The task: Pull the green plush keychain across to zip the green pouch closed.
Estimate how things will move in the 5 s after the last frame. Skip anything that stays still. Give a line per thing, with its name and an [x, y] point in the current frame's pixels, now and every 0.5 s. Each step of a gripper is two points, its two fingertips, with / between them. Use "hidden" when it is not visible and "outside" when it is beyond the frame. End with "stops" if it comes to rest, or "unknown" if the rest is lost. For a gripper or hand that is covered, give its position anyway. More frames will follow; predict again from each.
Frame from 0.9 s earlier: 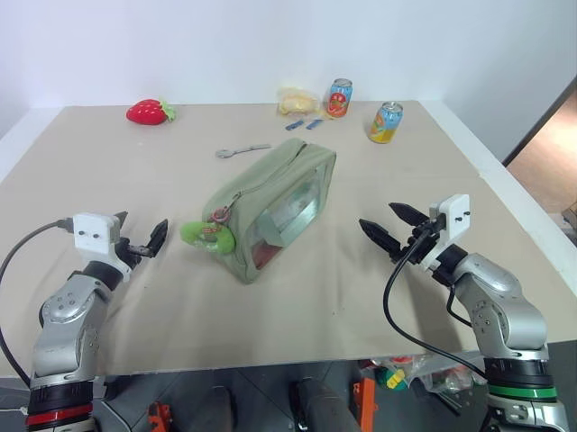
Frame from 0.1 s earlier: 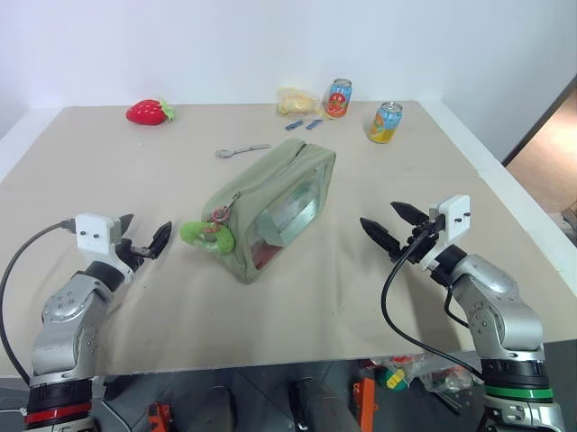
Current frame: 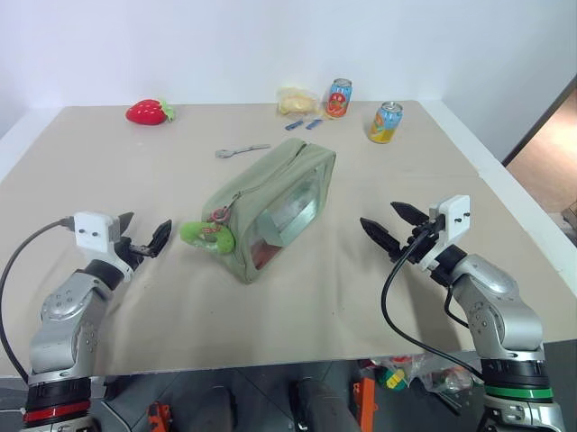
green zippered pouch: [269, 210] [264, 209] [263, 209] [257, 210] [260, 209] [263, 211] [265, 214] stops
green plush keychain: [207, 236] [203, 238] [202, 239] [196, 240] [179, 218] [183, 197] [183, 191] [183, 193] [184, 193] [178, 175] [198, 161]
left gripper: [134, 212]/[171, 220] [190, 175]/[216, 207] [211, 184]/[235, 219] [211, 182]/[238, 217] [211, 179]/[238, 213] [191, 172]/[221, 201] [182, 172]/[210, 200] [153, 186]/[181, 201] [170, 188]/[182, 199] [174, 170]/[177, 178] [185, 149]/[191, 162]
right gripper: [360, 217]/[390, 203] [350, 152]/[378, 125] [305, 173]/[315, 140] [314, 161]/[317, 151] [314, 167]/[317, 160] [328, 191]/[333, 184] [330, 198]/[336, 192] [330, 202]/[335, 195] stops

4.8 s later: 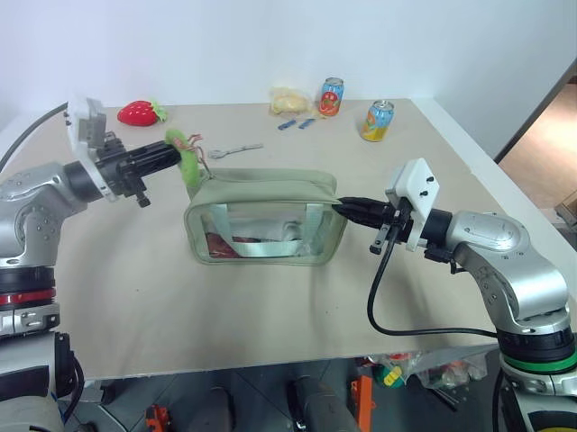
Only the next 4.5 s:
green zippered pouch: [265, 216] [263, 217] [260, 217] [265, 218] [269, 218] [274, 219] [274, 218] [275, 216] stops
green plush keychain: [185, 158] [219, 167] [244, 175] [248, 173] [253, 171] [257, 171] [270, 166] [289, 159] hidden hidden
left gripper: [178, 146]/[181, 155] [197, 153]/[205, 173] [199, 172]/[211, 200] [204, 187]/[213, 204] [209, 201]/[215, 209] [213, 208]/[218, 212] [215, 208]/[219, 211] [217, 204]/[222, 207] stops
right gripper: [332, 206]/[337, 199] [329, 206]/[334, 199] [325, 206]/[331, 198] [289, 198]/[296, 170] [253, 190]/[261, 142] [250, 189]/[256, 153] [271, 175]/[276, 161] [301, 177]/[305, 168] [325, 207]/[330, 200] [340, 216]/[348, 207]

